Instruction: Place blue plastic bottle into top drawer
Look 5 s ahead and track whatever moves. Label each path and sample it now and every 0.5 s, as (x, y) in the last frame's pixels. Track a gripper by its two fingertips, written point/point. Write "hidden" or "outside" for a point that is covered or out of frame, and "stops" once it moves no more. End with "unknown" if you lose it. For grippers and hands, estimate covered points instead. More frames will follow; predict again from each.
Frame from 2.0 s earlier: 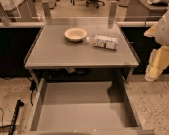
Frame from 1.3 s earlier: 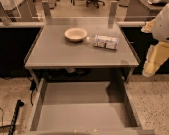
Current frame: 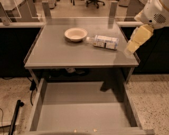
robot gripper with yellow fingers: (128, 53)/(135, 18) (125, 52)/(132, 18) (117, 49)/(126, 16) (110, 45)/(121, 17) (105, 44)/(115, 19) (103, 45)/(112, 23) (101, 48)/(110, 29) (99, 50)/(108, 31) (98, 51)/(107, 33) (99, 49)/(105, 36) (100, 47)/(104, 37)

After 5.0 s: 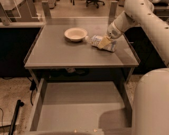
clear plastic bottle with blue label: (102, 43) (102, 43) (102, 43) (106, 37) (112, 36) (118, 45) (121, 58) (114, 68) (106, 79) (101, 88) (96, 95)
robot gripper with yellow fingers: (100, 47)/(104, 37) (100, 47)/(104, 37) (100, 47)/(104, 37) (104, 42)/(108, 31) (109, 42)/(113, 29) (114, 51)/(119, 37) (118, 64)/(122, 50) (110, 75)/(114, 61) (103, 86)/(106, 71) (97, 95)/(101, 81) (93, 101)/(97, 87)

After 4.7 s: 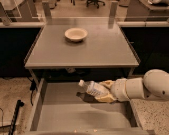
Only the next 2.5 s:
clear plastic bottle with blue label: (99, 91) (95, 96) (93, 98) stops
robot gripper with yellow fingers: (96, 98)/(99, 84) (92, 102)/(95, 89) (91, 104)/(94, 91) (90, 104)/(94, 91) stops

